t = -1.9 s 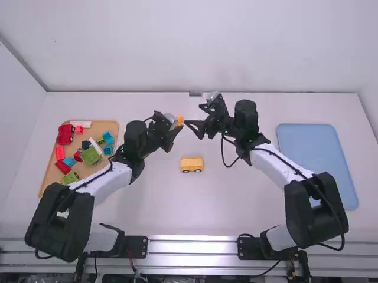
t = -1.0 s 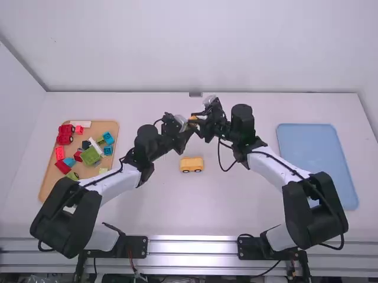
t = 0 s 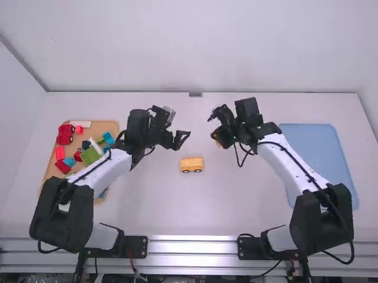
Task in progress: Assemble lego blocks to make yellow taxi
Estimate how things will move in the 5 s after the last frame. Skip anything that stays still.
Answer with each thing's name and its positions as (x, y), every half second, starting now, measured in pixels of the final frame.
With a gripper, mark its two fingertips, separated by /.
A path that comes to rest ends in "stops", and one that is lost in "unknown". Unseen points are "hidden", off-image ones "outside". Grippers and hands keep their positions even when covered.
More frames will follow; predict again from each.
yellow lego brick: (220, 141) hidden hidden (223, 167) (223, 167) (223, 167) (223, 167) (220, 167) (219, 165) (217, 165) (216, 160)
robot's left gripper: (172, 123)/(189, 134) (167, 123)/(178, 140) (166, 122)/(175, 139) (166, 122)/(175, 139) (153, 120)/(170, 132) (171, 131)/(176, 153) (177, 133)/(179, 155) (177, 137)/(178, 159) (188, 149)/(189, 172) (189, 157)/(191, 178) (189, 154)/(192, 174)
robot's right gripper: (212, 134)/(217, 130) (214, 159)/(216, 154) (213, 168)/(213, 162) (211, 170)/(213, 149) (215, 147)/(225, 125) (212, 165)/(222, 145) (218, 173)/(225, 161) (219, 170)/(221, 165) (218, 168)/(219, 163) (217, 167)/(217, 162) (216, 161)/(216, 156)

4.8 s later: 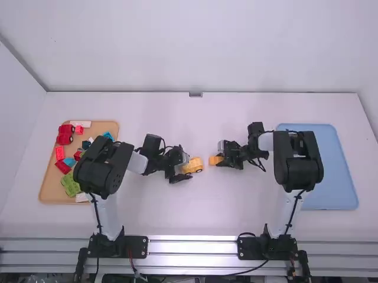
yellow lego brick: (217, 161) (216, 158) (214, 156) (214, 153) (214, 150) (211, 149) (210, 150) (209, 151) (207, 152) (202, 158) (201, 161)
robot's right gripper: (216, 163)/(216, 158) (216, 162)/(215, 156) (213, 159)/(213, 153) (213, 158)/(213, 152) (212, 150)/(212, 144) (211, 151)/(212, 145) (209, 154)/(209, 149) (208, 155)/(208, 149) (207, 155)/(208, 149) (202, 163)/(203, 157) (199, 167)/(199, 161)

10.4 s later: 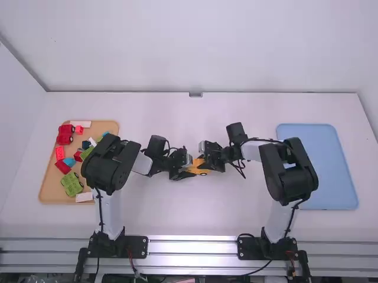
yellow lego brick: (199, 162) (198, 162) (200, 162) (199, 163) (199, 164) (199, 164) (200, 164) (197, 165) (195, 164) (235, 155) (287, 145)
yellow lego car with wheels: (198, 168) (197, 167) (198, 167) (198, 168) (198, 168) (198, 168) (198, 167) (197, 167) (196, 166) (235, 159) (285, 149)
robot's left gripper: (194, 162)/(195, 174) (194, 162)/(195, 174) (194, 162)/(195, 174) (194, 162)/(195, 175) (194, 162)/(195, 175) (194, 162)/(195, 175) (194, 160)/(196, 176) (183, 156)/(188, 176) (155, 132)/(169, 150) (148, 129)/(165, 145) (146, 125)/(164, 142)
robot's right gripper: (198, 166)/(198, 160) (196, 166)/(196, 160) (198, 165)/(198, 159) (198, 167)/(198, 161) (197, 168)/(197, 162) (197, 169)/(197, 161) (204, 164)/(205, 150) (200, 176)/(202, 155) (191, 172)/(191, 161) (225, 159)/(229, 148) (289, 132)/(302, 128)

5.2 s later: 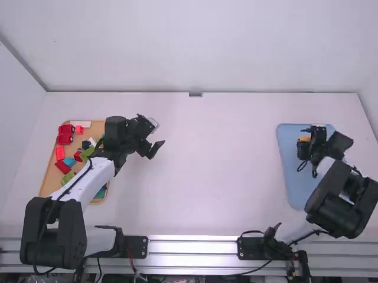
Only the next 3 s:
yellow lego brick: (307, 141) (313, 169) (315, 172) hidden hidden hidden (315, 172)
yellow lego car with wheels: (305, 146) (309, 169) (311, 173) hidden hidden hidden (311, 173)
robot's left gripper: (146, 125)/(164, 142) (146, 125)/(164, 140) (138, 119)/(160, 132) (127, 117)/(152, 130) (110, 142)/(128, 144) (120, 162)/(127, 163) (121, 161)/(122, 161)
robot's right gripper: (300, 144)/(314, 144) (301, 158)/(324, 164) (291, 145)/(318, 146) (263, 129)/(289, 121) (266, 130)/(285, 128) (268, 151)/(276, 151) (267, 166)/(268, 166)

